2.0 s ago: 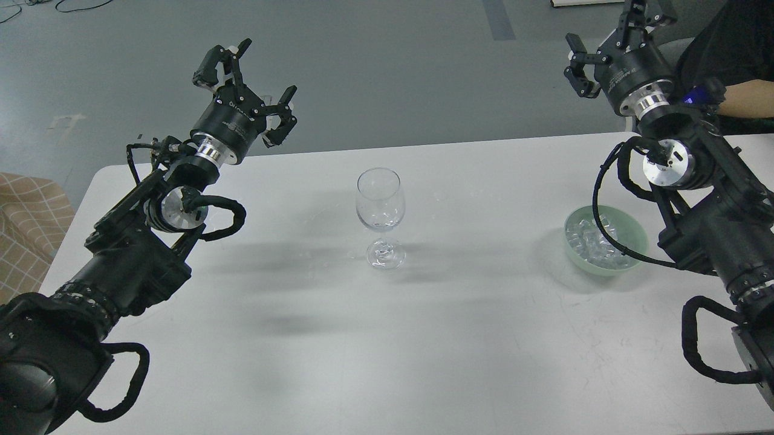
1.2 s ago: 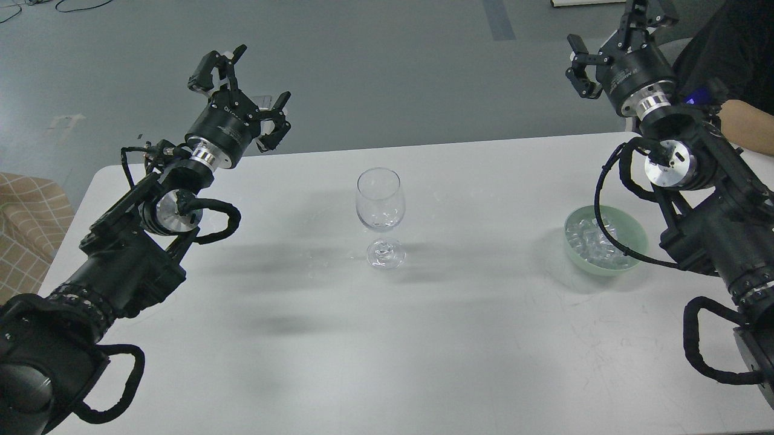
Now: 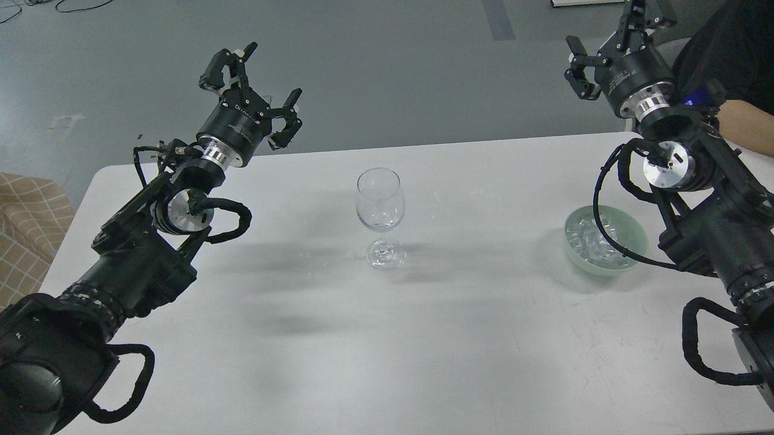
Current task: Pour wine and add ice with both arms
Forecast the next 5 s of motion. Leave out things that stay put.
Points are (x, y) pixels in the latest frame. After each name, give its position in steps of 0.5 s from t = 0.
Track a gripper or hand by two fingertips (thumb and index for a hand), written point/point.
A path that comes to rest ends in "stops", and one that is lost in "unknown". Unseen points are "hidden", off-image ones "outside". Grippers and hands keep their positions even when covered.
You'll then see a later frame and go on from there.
left robot hand: (299, 89)/(255, 43) (299, 87)/(255, 41) (299, 85)/(253, 37) (295, 79)/(248, 31) (255, 73)/(200, 20) (178, 73)/(113, 9) (78, 127)/(9, 115) (110, 255)/(43, 240) (147, 292)/(85, 284) (139, 277)/(79, 271) (170, 264)/(114, 258)
right robot hand: (570, 37)/(628, 0) (569, 35)/(627, 0) (568, 34)/(626, 0) (568, 35)/(626, 0) (567, 35)/(624, 0) (564, 35)/(620, 0) (561, 46)/(610, 1) (554, 62)/(592, 9) (552, 68)/(587, 13) (555, 75)/(589, 20) (555, 78)/(590, 24)
robot's left gripper: (254, 47)/(296, 88) (254, 44)/(296, 86) (253, 41)/(296, 84) (246, 38)/(289, 80) (230, 3)/(277, 52) (117, 10)/(176, 69) outside/(62, 134) (41, 254)/(104, 272) (85, 287)/(143, 294) (78, 273)/(136, 277) (114, 260)/(167, 266)
robot's right gripper: outside/(572, 37) outside/(572, 33) outside/(571, 34) outside/(571, 36) outside/(570, 32) outside/(566, 35) outside/(564, 48) (589, 12)/(554, 64) (587, 18)/(553, 68) (590, 26)/(557, 75) (591, 29)/(557, 78)

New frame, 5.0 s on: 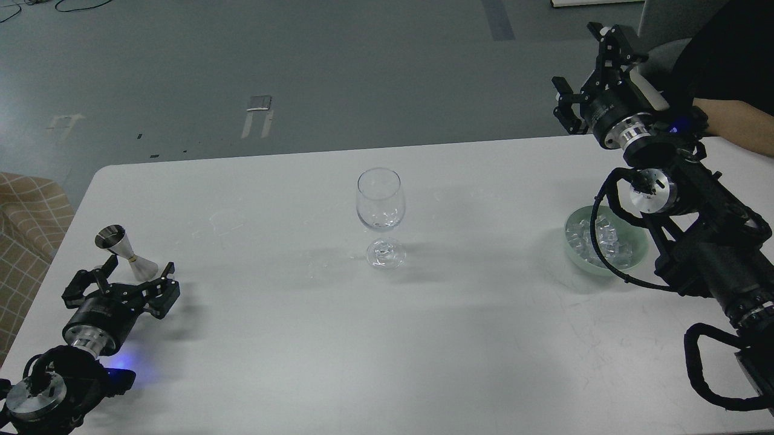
steel jigger: (126, 253) (126, 253) (126, 253) (126, 253) (127, 253) (128, 252) (133, 252) (138, 250) (141, 239) (144, 229) (147, 214)
left robot hand: (171, 263)/(115, 257) (166, 259)/(110, 255) (164, 255)/(108, 252) (160, 250)/(108, 252) (153, 244)/(110, 252) (153, 241)/(114, 251) (156, 241)/(123, 251) (160, 240)/(131, 250) (160, 231)/(134, 242) (160, 223)/(137, 233) (163, 208)/(140, 220)
robot's left gripper: (114, 260)/(167, 265) (104, 261)/(157, 266) (107, 251)/(159, 255) (113, 245)/(154, 248) (116, 242)/(150, 246) (126, 241)/(148, 243) (135, 241)/(151, 243) (143, 241)/(155, 242) (144, 236)/(155, 237) (146, 223)/(157, 224) (154, 209)/(157, 209)

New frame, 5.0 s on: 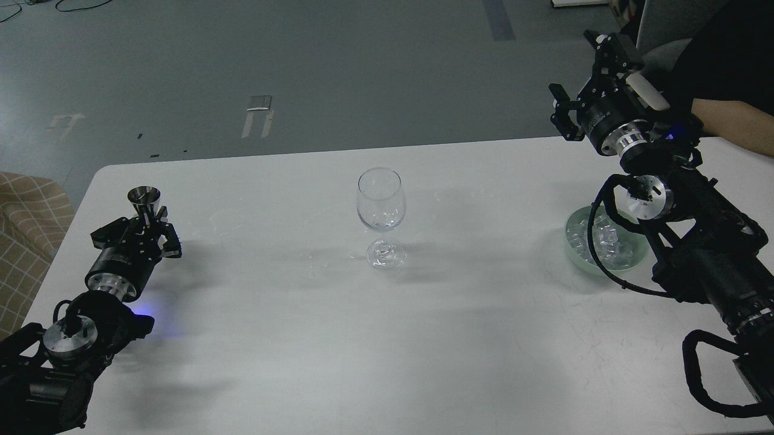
steel jigger: (148, 214) (146, 208) (139, 203) (155, 203) (176, 198) (198, 179) (229, 175) (265, 174) (300, 174) (309, 168) (319, 165)
left robot hand: (163, 208)/(140, 220) (162, 202)/(138, 214) (151, 196)/(129, 209) (168, 197)/(144, 209) (193, 195)/(165, 203) (220, 178)/(188, 184) (250, 175)/(220, 176) (282, 176)/(255, 171) (315, 176)/(289, 166) (322, 174)/(298, 160) (331, 172)/(309, 154)
right robot hand: (551, 85)/(585, 33) (551, 85)/(585, 33) (551, 86)/(587, 34) (551, 86)/(585, 34) (553, 92)/(587, 39) (550, 92)/(584, 40) (551, 94)/(584, 43) (552, 98)/(585, 47) stops
robot's left gripper: (154, 209)/(157, 209) (152, 201)/(152, 201) (143, 197)/(143, 197) (162, 197)/(162, 197) (185, 193)/(185, 193) (213, 174)/(213, 174) (253, 160)/(253, 160) (293, 165)/(293, 165) (319, 164)/(319, 164) (326, 160)/(326, 160) (338, 156)/(338, 156)
robot's right gripper: (587, 37)/(554, 85) (587, 37)/(554, 85) (587, 38)/(554, 86) (587, 38)/(554, 87) (587, 44)/(555, 92) (585, 44)/(553, 92) (586, 48)/(554, 95) (585, 53)/(553, 100) stops

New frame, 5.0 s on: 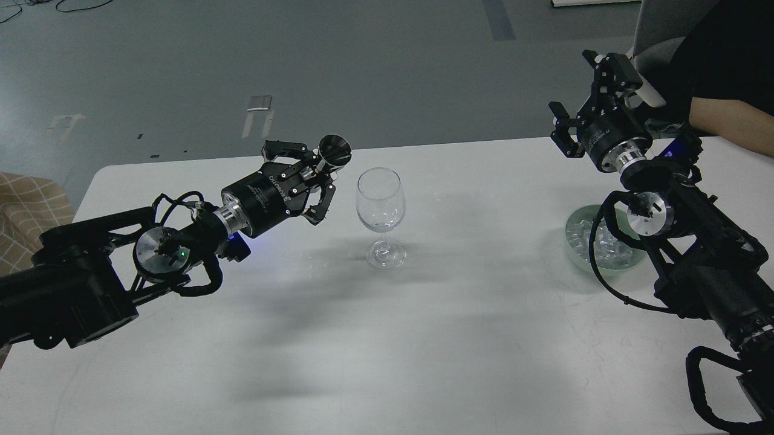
steel jigger: (321, 164) (327, 153) (333, 146) (335, 140) (338, 134) (338, 133) (338, 134) (335, 127) (333, 121) (333, 113) (334, 103)
left robot hand: (331, 172)/(310, 153) (336, 161)/(316, 144) (342, 153)/(322, 137) (344, 147)/(324, 129) (346, 140)/(327, 122) (347, 139)/(327, 121) (345, 140)/(327, 121) (341, 132)/(324, 115) (339, 127)/(322, 109) (339, 122)/(323, 101) (339, 112)/(323, 89)
robot's left gripper: (338, 155)/(338, 155) (343, 145)/(343, 145) (348, 138)/(348, 138) (351, 131)/(351, 131) (351, 119)/(351, 119) (354, 122)/(354, 122) (352, 119)/(352, 119) (348, 112)/(348, 112) (347, 105)/(347, 105) (347, 92)/(347, 92) (349, 82)/(349, 82)

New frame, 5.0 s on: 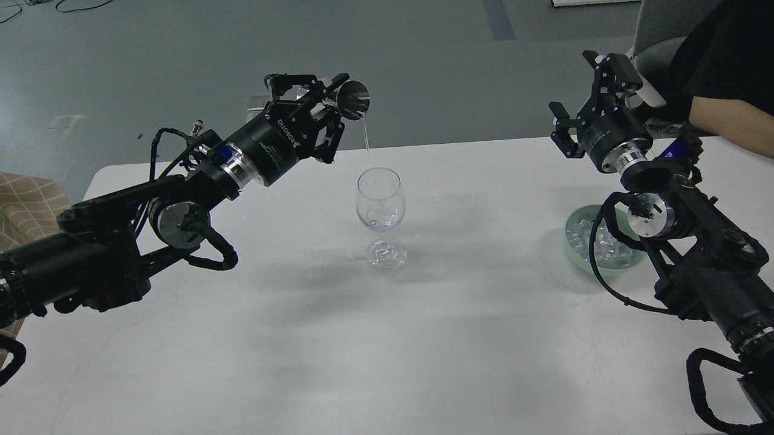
steel jigger: (334, 103) (337, 104) (346, 111) (336, 122) (341, 122) (348, 126) (350, 124) (329, 102) (273, 107) (238, 168) (181, 194)
left robot hand: (339, 112)/(323, 89) (342, 114)/(327, 87) (349, 121)/(335, 93) (335, 129)/(325, 105) (339, 129)/(331, 106) (344, 133)/(340, 110) (345, 130)/(342, 108) (327, 112)/(321, 88) (282, 116)/(261, 96) (252, 174)/(227, 164) (199, 189)/(170, 198)
right robot hand: (551, 103)/(584, 52) (551, 104)/(584, 52) (553, 104)/(585, 53) (551, 106)/(584, 56) (551, 106)/(585, 54) (551, 106)/(585, 54) (552, 106)/(585, 54) (554, 105)/(586, 53) (561, 108)/(594, 55) (568, 118)/(600, 67) (567, 127)/(596, 76)
robot's left gripper: (349, 83)/(349, 83) (355, 81)/(355, 81) (359, 87)/(359, 87) (350, 100)/(350, 100) (353, 99)/(353, 99) (362, 110)/(362, 110) (366, 107)/(366, 107) (344, 72)/(344, 72) (288, 93)/(288, 93) (254, 154)/(254, 154) (185, 189)/(185, 189)
robot's right gripper: (586, 57)/(554, 104) (586, 57)/(554, 104) (586, 59)/(555, 105) (586, 60)/(554, 106) (586, 59)/(554, 106) (586, 60)/(555, 106) (586, 60)/(555, 106) (586, 57)/(554, 104) (598, 60)/(566, 107) (601, 71)/(570, 118) (598, 82)/(569, 128)

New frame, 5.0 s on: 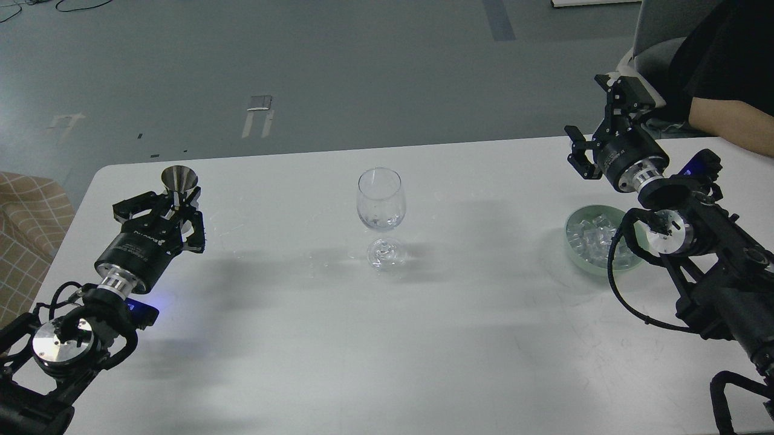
steel jigger: (179, 195) (172, 219) (170, 230) (172, 232) (175, 237) (179, 250) stops
left robot hand: (197, 190)/(168, 199) (190, 213)/(162, 226) (186, 224)/(160, 237) (188, 226)/(162, 239) (191, 231)/(166, 244) (196, 232)/(157, 245) (201, 234)/(155, 246) (198, 243)/(141, 242) (187, 255)/(130, 244) (159, 256)/(105, 247) (91, 202)/(47, 198)
right robot hand: (567, 127)/(596, 76) (562, 132)/(591, 81) (562, 132)/(591, 81) (563, 132)/(592, 81) (565, 132)/(593, 82) (565, 134)/(594, 83) (565, 134)/(593, 83) (565, 135)/(594, 85) (566, 135)/(595, 86) (571, 132)/(600, 83) (589, 123)/(618, 72)
robot's left gripper: (184, 189)/(184, 189) (181, 213)/(181, 213) (177, 227)/(177, 227) (178, 226)/(182, 227) (178, 231)/(188, 232) (169, 230)/(195, 234) (162, 233)/(203, 238) (153, 234)/(204, 241) (126, 246)/(179, 255) (101, 283)/(157, 292) outside/(38, 245)

